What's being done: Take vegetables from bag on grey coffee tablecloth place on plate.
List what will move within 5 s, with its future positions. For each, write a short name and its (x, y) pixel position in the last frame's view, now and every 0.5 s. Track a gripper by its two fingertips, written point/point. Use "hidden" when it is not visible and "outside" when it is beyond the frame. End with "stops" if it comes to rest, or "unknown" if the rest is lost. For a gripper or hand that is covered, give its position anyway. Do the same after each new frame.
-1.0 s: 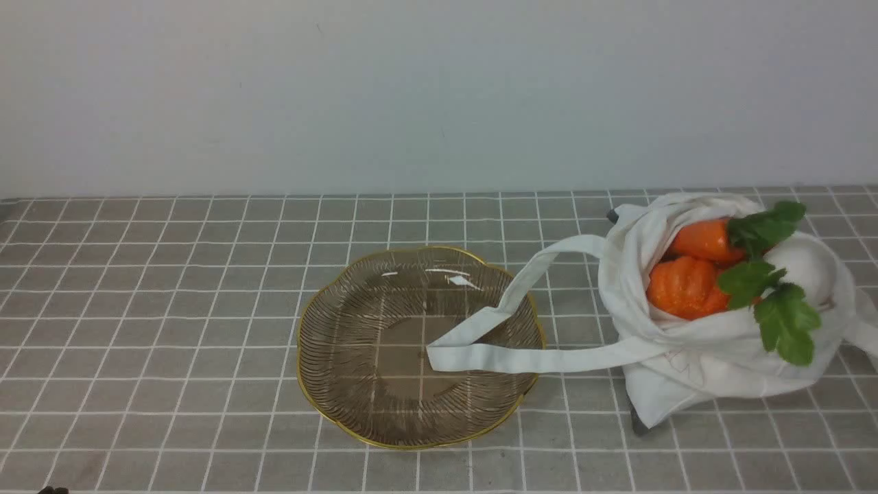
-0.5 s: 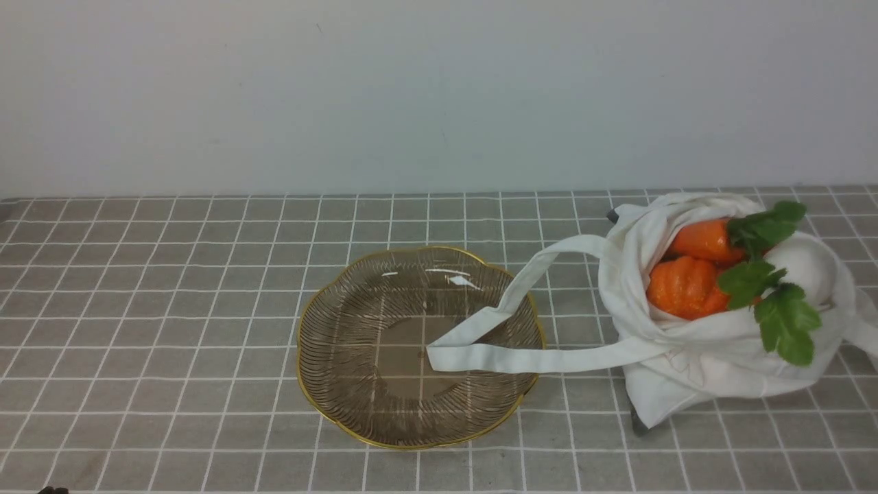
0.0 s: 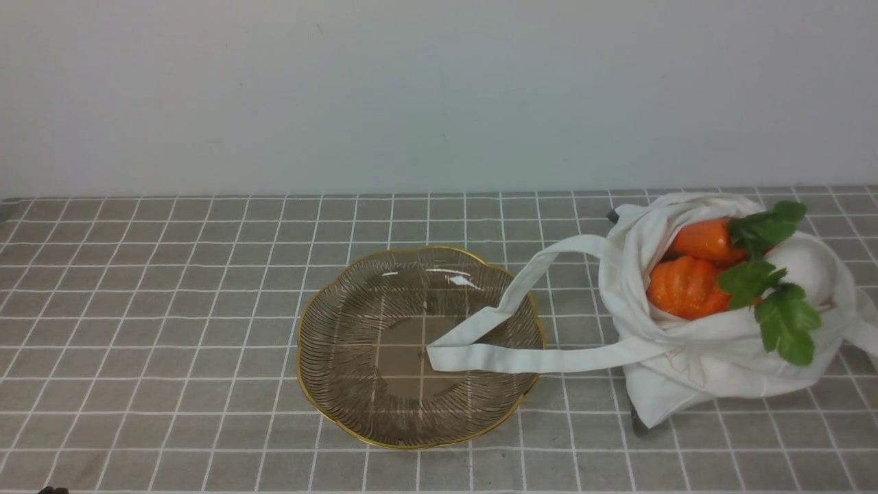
white radish with green leaves: (796, 280) (796, 280) (796, 280) (796, 280) (796, 280) (796, 280) (812, 260) (828, 206) (574, 210) (468, 270) (400, 343)
robot's right gripper: outside outside outside outside outside (800, 221)/(869, 251) (764, 257)/(839, 293) (813, 161)/(877, 187) (586, 101)/(642, 118) (406, 321)/(457, 317) (405, 252)/(469, 235)

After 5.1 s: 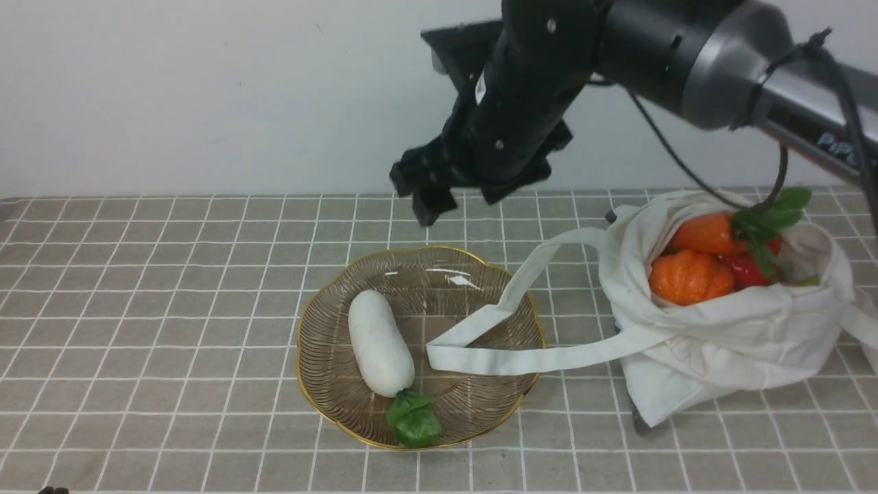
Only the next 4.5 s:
robot's right gripper: (425, 213)/(482, 195) outside outside outside outside outside outside stops

